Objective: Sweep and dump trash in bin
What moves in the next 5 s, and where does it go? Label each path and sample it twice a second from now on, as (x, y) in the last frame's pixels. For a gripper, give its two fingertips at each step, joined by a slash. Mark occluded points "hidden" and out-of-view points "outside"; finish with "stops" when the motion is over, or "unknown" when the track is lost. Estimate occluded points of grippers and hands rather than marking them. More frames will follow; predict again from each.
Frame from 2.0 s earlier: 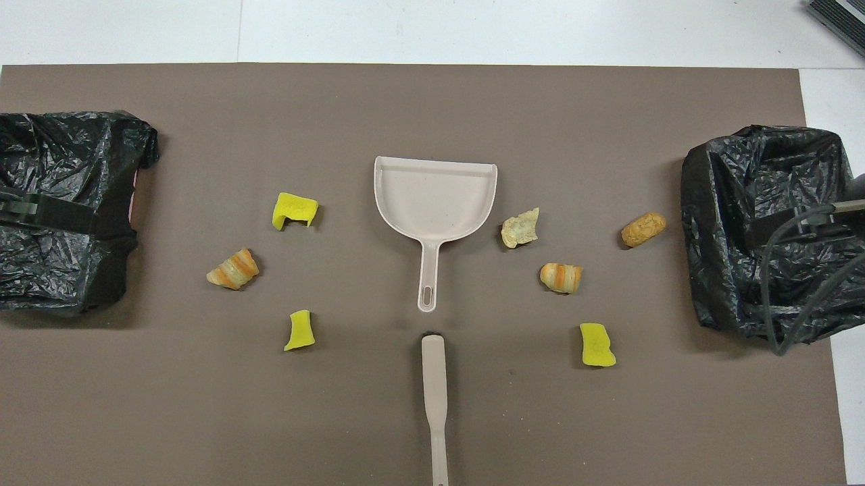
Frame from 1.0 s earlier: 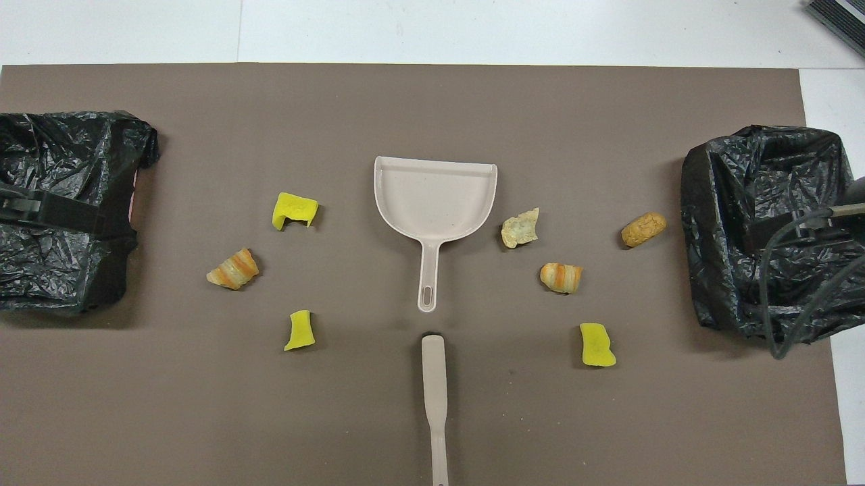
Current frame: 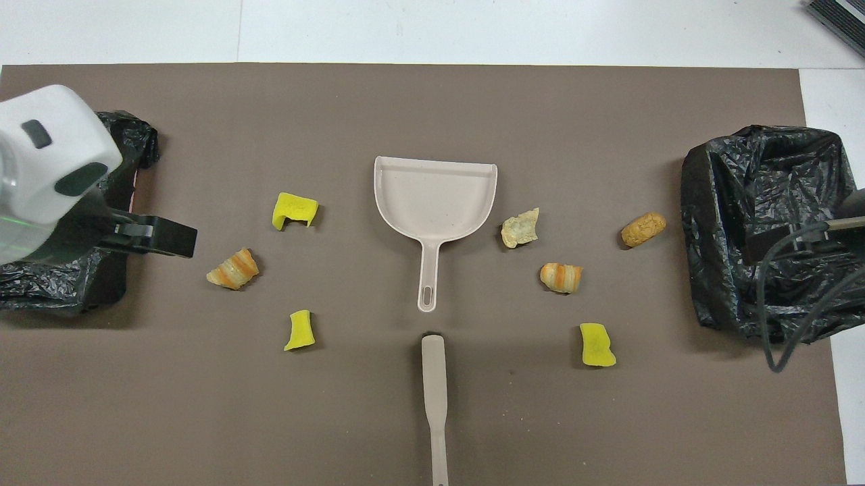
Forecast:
beige hand brush: (435, 409) (435, 409) (435, 409) (435, 409) (435, 409) (435, 409) (429, 394) (342, 348) (237, 286) (168, 257) (154, 260)
robot's left gripper: (186, 246)/(105, 237) (289, 317)/(215, 302) (412, 379)/(347, 370) (456, 443)/(401, 435) (461, 464)/(409, 458) (455, 461)/(424, 458) (439, 437)/(424, 437) (353, 385)/(336, 386) (250, 326)/(233, 327) (173, 295)/(156, 296) (158, 296)/(141, 297)
robot's right gripper: (821, 249)/(748, 255) (810, 254)/(739, 261) (730, 232)/(666, 233) (675, 211)/(615, 210) (621, 214)/(563, 212) (579, 207)/(524, 210) (543, 201)/(493, 202) (504, 218)/(457, 217) (455, 265)/(412, 262) (448, 286)/(416, 285) (446, 279)/(425, 279)

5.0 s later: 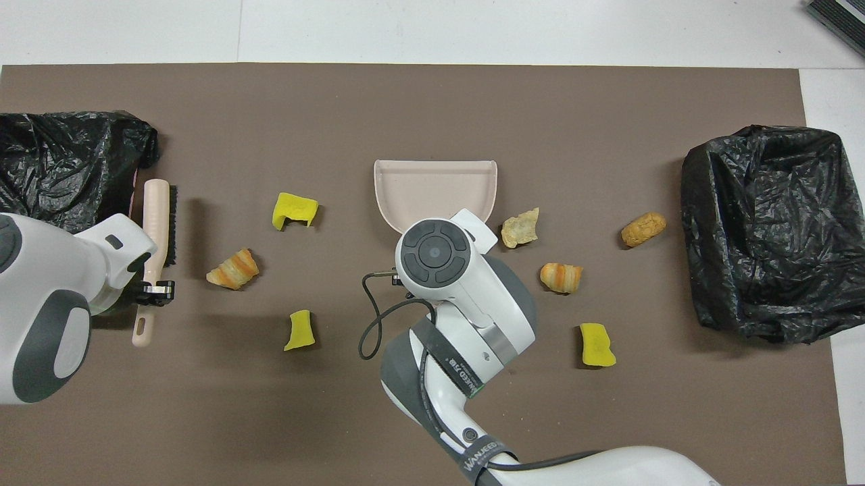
beige dustpan: (435, 217) (434, 210) (433, 203) (434, 198) (411, 220) (408, 258) (423, 281) (430, 285) stops
beige hand brush: (153, 259) (195, 280) (237, 300) (255, 301) (238, 247) (236, 191) (239, 176) (247, 213) (262, 265) (261, 283) (223, 322)
notched yellow sponge piece: (295, 209) (295, 209) (295, 209) (295, 209) (295, 209) (295, 209) (295, 209) (299, 218) (322, 256) (336, 266) (337, 266)
striped croissant piece: (234, 269) (259, 278) (284, 286) (300, 292) (300, 292) (300, 292) (300, 292) (300, 292) (303, 297) stops
robot's left gripper: (157, 296)/(141, 296) (183, 311)/(168, 310) (227, 335)/(212, 331) (244, 341)/(230, 336) (216, 284)/(202, 276) (210, 217)/(198, 208) (216, 203)/(205, 193) (218, 242)/(208, 231) (226, 296)/(218, 285) (232, 317)/(222, 306) (212, 358)/(196, 353)
robot's right gripper: (447, 279)/(424, 279) (441, 270)/(424, 272) (455, 268)/(437, 271) (468, 264)/(451, 269) (473, 271)/(460, 283) (484, 281)/(477, 297) (496, 269)/(496, 286) (502, 265)/(504, 282) stops

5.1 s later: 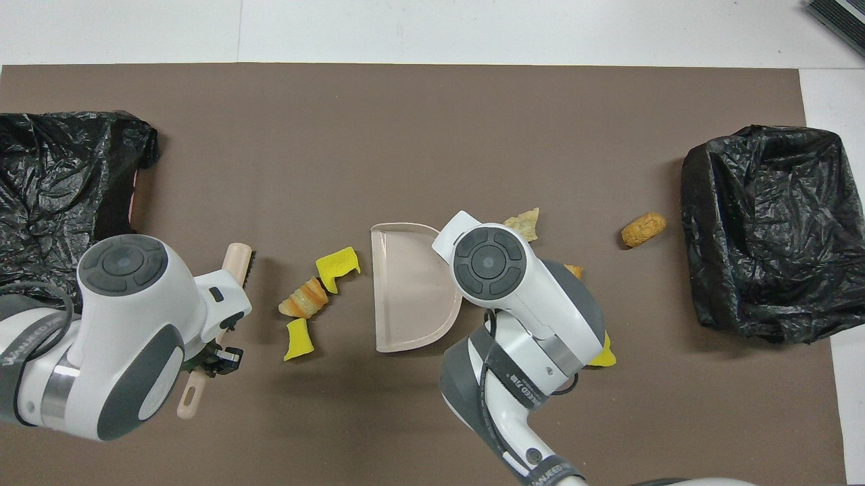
beige dustpan: (431, 285) (431, 285) (428, 286) (426, 286) (426, 286) (426, 286) (426, 286) (426, 286) (438, 278) (481, 257) (583, 233)
beige hand brush: (218, 328) (247, 347) (335, 347) (384, 350) (354, 317) (320, 293) (327, 302) (358, 317) (348, 328) (351, 366) (392, 404)
notched yellow sponge piece: (337, 266) (337, 266) (358, 246) (361, 246) (361, 246) (363, 248) (369, 254) (409, 270) (424, 260) (469, 238) (570, 215)
striped croissant piece: (304, 298) (304, 298) (368, 288) (407, 288) (408, 288) (408, 288) (408, 288) (423, 302) (436, 294) (483, 273) (589, 251)
small yellow sponge piece: (299, 339) (299, 339) hidden hidden (396, 323) (396, 323) (396, 323) (398, 325) (412, 316) (459, 295) (563, 273)
robot's left gripper: (212, 364)/(195, 361) (255, 383)/(239, 387) (346, 378)/(331, 379) (390, 388)/(375, 386) (365, 358)/(349, 358) (311, 318)/(296, 318) (324, 337)/(310, 334) (361, 354)/(347, 351) (345, 360)/(328, 359) (361, 410)/(345, 411) (404, 454)/(388, 455)
robot's right gripper: (501, 266)/(503, 282) (501, 266)/(502, 283) (498, 266)/(500, 283) (496, 265)/(498, 282) (496, 266)/(497, 282) (496, 266)/(498, 282) (496, 266)/(498, 282) (496, 266)/(498, 282) (498, 264)/(499, 281) (563, 231)/(565, 248) (678, 195)/(682, 214)

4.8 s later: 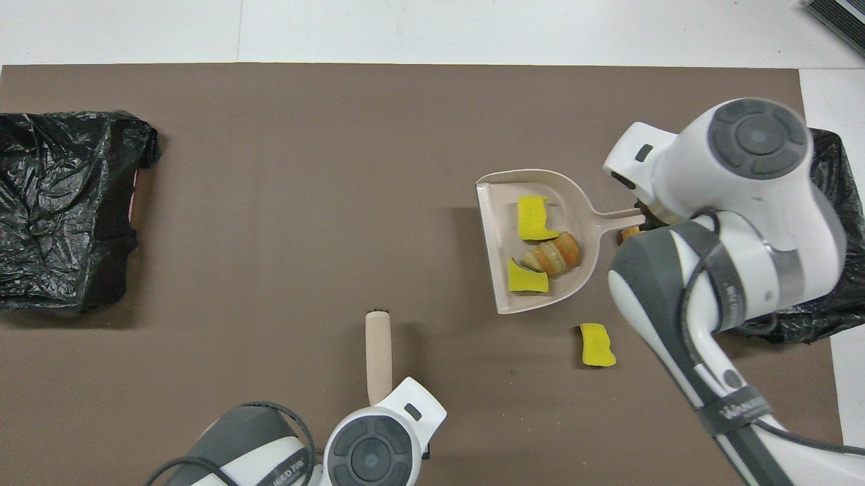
beige dustpan: (546, 238) (660, 225) (739, 227) (838, 229) (860, 212) (862, 211) (844, 209) (820, 206) (734, 191) (627, 180) (535, 186)
beige hand brush: (381, 394) (416, 424) (421, 433) (431, 434) (422, 427) (423, 428) (419, 423) (419, 419) (426, 416) stops
notched yellow sponge piece: (535, 219) (644, 206) (718, 208) (813, 212) (830, 195) (780, 204) hidden hidden (795, 185) hidden (795, 185)
striped croissant piece: (553, 255) (664, 242) (739, 245) (832, 251) (832, 240) (772, 238) hidden hidden (780, 216) hidden (780, 216)
small yellow sponge piece: (527, 277) (638, 265) (711, 267) (800, 270) (786, 253) (760, 259) hidden hidden (769, 239) hidden (769, 239)
robot's left gripper: (390, 444)/(373, 445) (427, 475)/(411, 476) outside (441, 478)/(427, 479) (432, 474)/(417, 475) (433, 478)/(418, 478) (425, 477)/(410, 478) (427, 453)/(399, 454) (408, 370)/(353, 367) (330, 284)/(267, 280) (228, 256)/(154, 249)
robot's right gripper: (641, 204)/(645, 223) (767, 184)/(772, 203) outside outside outside outside outside outside (864, 208)/(856, 229) (711, 237)/(695, 250) (571, 260)/(554, 265)

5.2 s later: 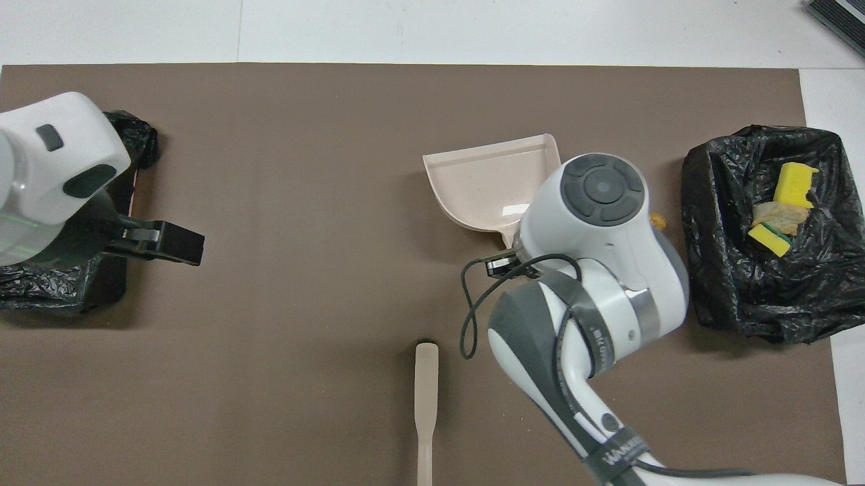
beige dustpan: (499, 192) (487, 196) (427, 216) stops
beige hand brush: (426, 416) (426, 416) (426, 416) (426, 416) (426, 416) (426, 416) (426, 416) (426, 416) (434, 415) (455, 413) (500, 398)
robot's left gripper: (182, 250)/(103, 242) (150, 245)/(69, 234) (143, 246)/(61, 235) (143, 246)/(61, 235) (149, 237)/(67, 225) (265, 229)/(196, 208) (357, 260)/(296, 242) (430, 275)/(373, 264) (447, 266)/(394, 261) (447, 262)/(401, 259) (439, 264)/(407, 262)
robot's right gripper: (518, 269)/(500, 272) (439, 284)/(422, 285) (452, 279)/(406, 280) (442, 342)/(388, 343) (446, 425)/(391, 426) (450, 461)/(397, 459) (448, 465)/(405, 463) (444, 464)/(412, 462) (435, 463)/(421, 462) (462, 458)/(447, 455) (536, 434)/(520, 431)

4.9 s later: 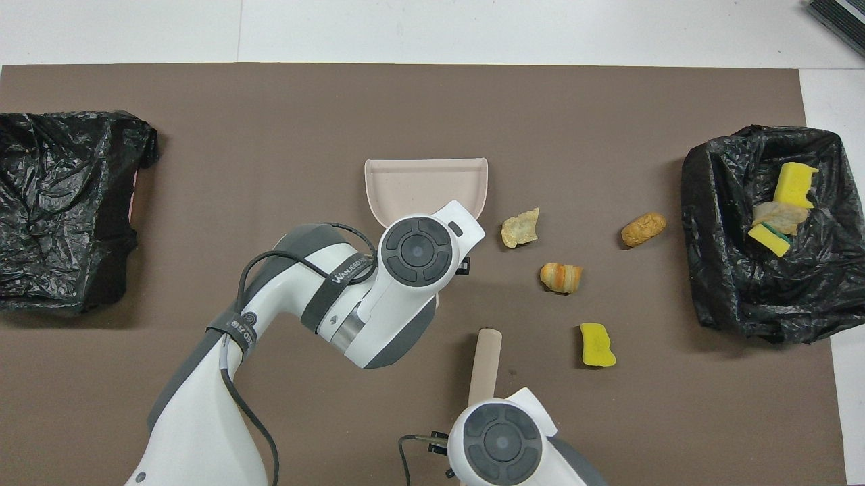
beige dustpan: (427, 216) (427, 213) (427, 213) (418, 226) (424, 250) (433, 265) (438, 276) (442, 288) stops
beige hand brush: (480, 408) (596, 354) (624, 339) (663, 288) (637, 272) (585, 283) (614, 271) (684, 250) (658, 260) (584, 275) (530, 294)
pale bread scrap: (520, 228) (520, 228) (520, 228) (520, 228) (520, 228) (520, 228) (520, 228) (520, 228) (520, 228) (513, 228) (487, 229)
small striped bread roll: (561, 278) (561, 278) (561, 278) (561, 278) (558, 279) (546, 282) (539, 285) (539, 285) (539, 285) (532, 290) (508, 306)
golden brown nugget: (643, 229) (643, 229) (643, 229) (647, 228) (639, 228) (638, 231) (638, 231) (635, 231) (618, 234) (544, 249) (482, 265)
robot's left gripper: (439, 264)/(407, 262) (432, 264)/(414, 262) (411, 254)/(395, 250) (375, 269)/(363, 256) (372, 280)/(363, 265) (379, 291)/(372, 275) (382, 306)/(377, 290) stops
robot's right gripper: (522, 441)/(507, 437) (606, 394)/(590, 392) (671, 332)/(655, 333) (695, 296)/(680, 298) (654, 301)/(640, 306) (596, 315)/(582, 320) (670, 282)/(654, 285) (706, 280)/(690, 283) (674, 289)/(660, 292) (594, 306)/(581, 310) (519, 345)/(507, 349)

